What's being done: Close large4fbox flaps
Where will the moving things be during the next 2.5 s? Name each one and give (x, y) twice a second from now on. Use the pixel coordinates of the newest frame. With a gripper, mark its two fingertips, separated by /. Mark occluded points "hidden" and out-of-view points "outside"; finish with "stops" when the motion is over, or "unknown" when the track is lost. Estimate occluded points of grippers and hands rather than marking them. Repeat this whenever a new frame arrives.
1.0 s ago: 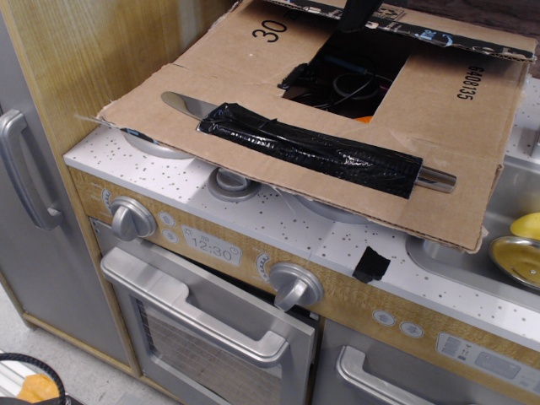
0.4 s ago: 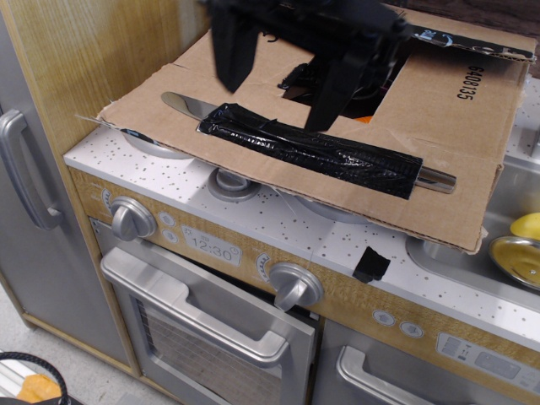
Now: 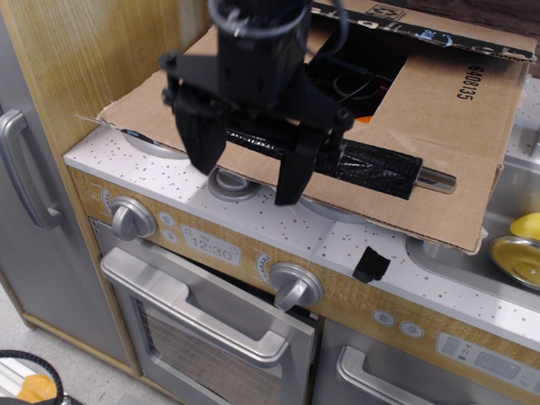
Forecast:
cardboard box flap with taped knife: (304, 149) (305, 142) (314, 103) (329, 70) (340, 67) (348, 70)
black robot gripper: (205, 173)/(284, 204) (205, 215)/(279, 239) (232, 148)/(301, 175) (265, 74)/(327, 108) (295, 65)/(346, 94) (317, 72)/(358, 94)

